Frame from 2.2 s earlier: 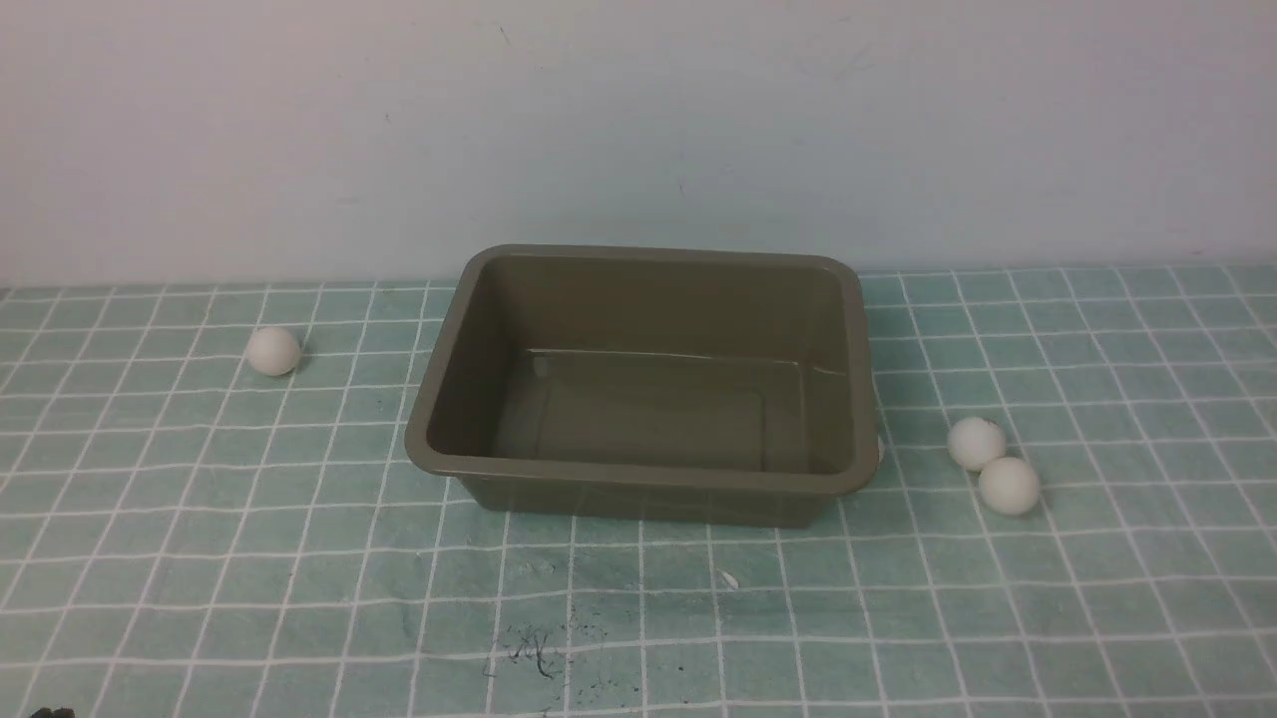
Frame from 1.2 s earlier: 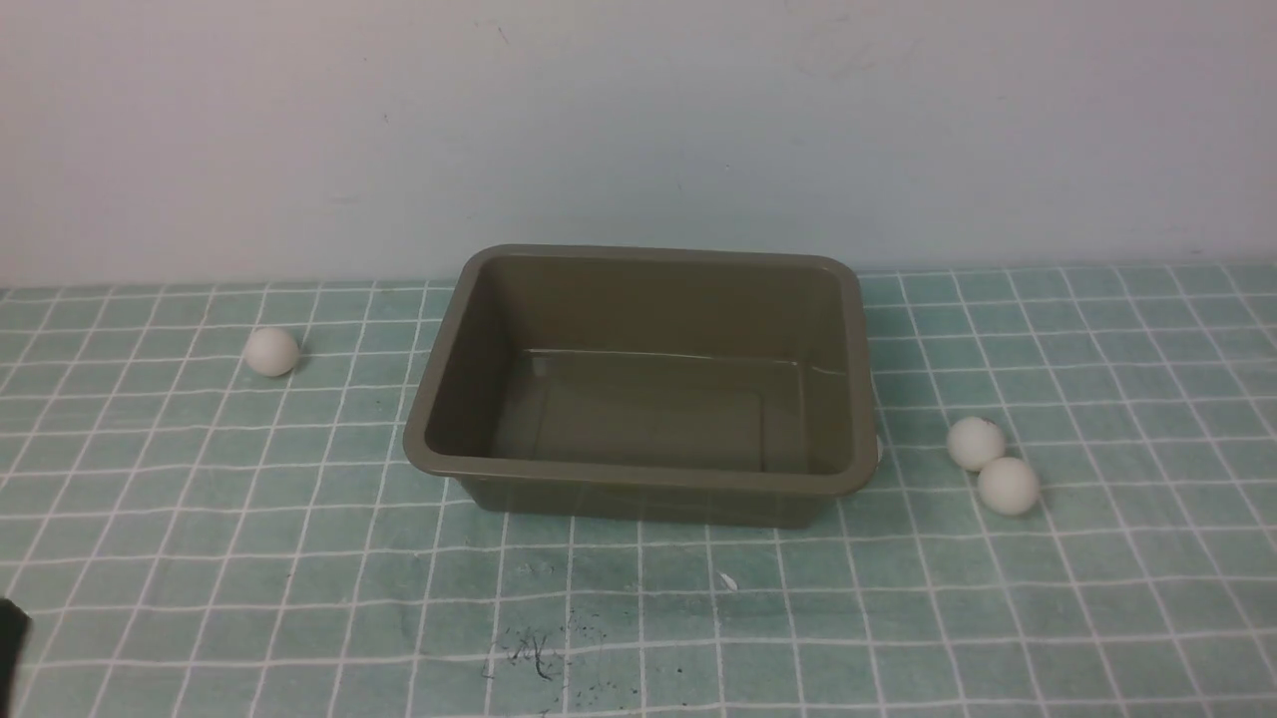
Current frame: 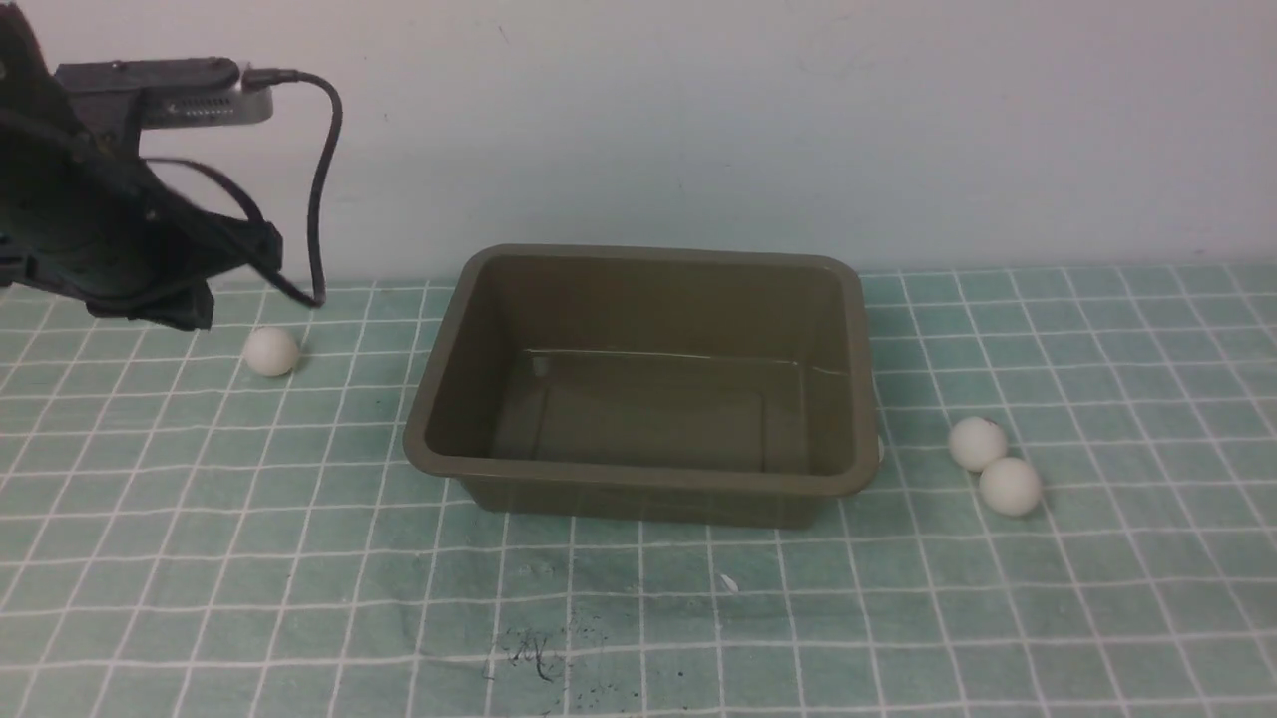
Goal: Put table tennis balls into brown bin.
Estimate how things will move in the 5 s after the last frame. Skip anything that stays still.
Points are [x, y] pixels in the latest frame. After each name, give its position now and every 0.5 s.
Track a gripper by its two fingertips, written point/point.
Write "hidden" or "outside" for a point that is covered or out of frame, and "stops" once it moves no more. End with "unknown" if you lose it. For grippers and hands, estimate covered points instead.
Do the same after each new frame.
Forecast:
white table tennis ball: [273, 351] [273, 351] [273, 351] [433, 372] [593, 392] [690, 435] [773, 480] [765, 485] [731, 480] [696, 476] [652, 474]
white table tennis ball: [1008, 485] [1008, 485] [1008, 485] [1011, 486] [1015, 487] [935, 448] [826, 400] [741, 389] [664, 383] [600, 380] [587, 385]
white table tennis ball: [976, 443] [976, 443] [976, 443] [976, 443] [976, 443] [976, 443] [976, 443] [938, 392] [886, 323] [823, 281] [718, 347]
white table tennis ball: hidden hidden hidden hidden hidden hidden [439, 411] [460, 414] [490, 418] [513, 420] [515, 416]
white table tennis ball: [856, 449] [856, 449] [856, 449] [856, 449] [856, 449] hidden hidden hidden hidden [889, 455] [903, 455]
robot's left gripper: [201, 309]/[201, 309] [222, 291]/[262, 289] [261, 359]/[305, 356] [410, 135]/[453, 135] [524, 225]/[569, 238] [309, 374]/[311, 374] [386, 398]/[451, 405] [358, 404]/[402, 408] [518, 352]/[564, 366] [439, 356]/[442, 356] [163, 275]/[163, 275]
robot's right gripper: outside outside [1272, 528]/[1272, 528] [1084, 432]/[1117, 430] [962, 493]/[1037, 482] [885, 329]/[935, 322] [849, 241]/[942, 227] [978, 389]/[1067, 387] [968, 451]/[1017, 452] [762, 295]/[825, 289] [973, 408]/[1041, 401]

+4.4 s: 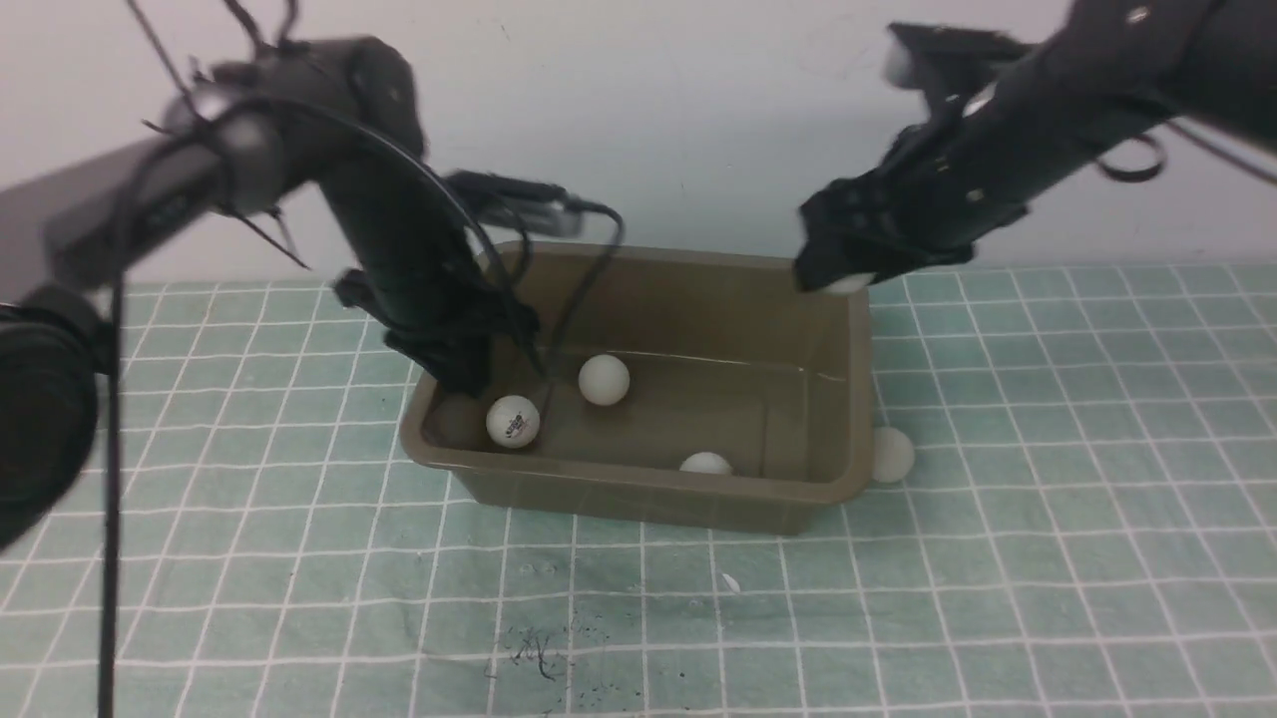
white table tennis ball: [704, 477] [661, 474] [618, 472] stops
white table tennis ball: [603, 379] [589, 384] [576, 389] [571, 391] [571, 392] [571, 393] [580, 394] [590, 396] stops
white table tennis ball: [844, 267] [739, 334] [635, 400] [589, 428] [583, 431] stops
white table tennis ball: [886, 455] [900, 455] [914, 455] [861, 448] [763, 438] [666, 427] [628, 420] stops
robot's left gripper: [470, 388]/[483, 391] [221, 219]/[221, 219] [194, 336]/[194, 336] [215, 318]/[215, 318] [171, 215]/[171, 215] [149, 109]/[149, 109] outside outside outside outside outside
robot's right gripper: [805, 277]/[856, 275] [973, 352]/[1045, 336] [864, 439]/[925, 444] [838, 274]/[887, 275] [847, 165]/[936, 152] outside outside outside stops

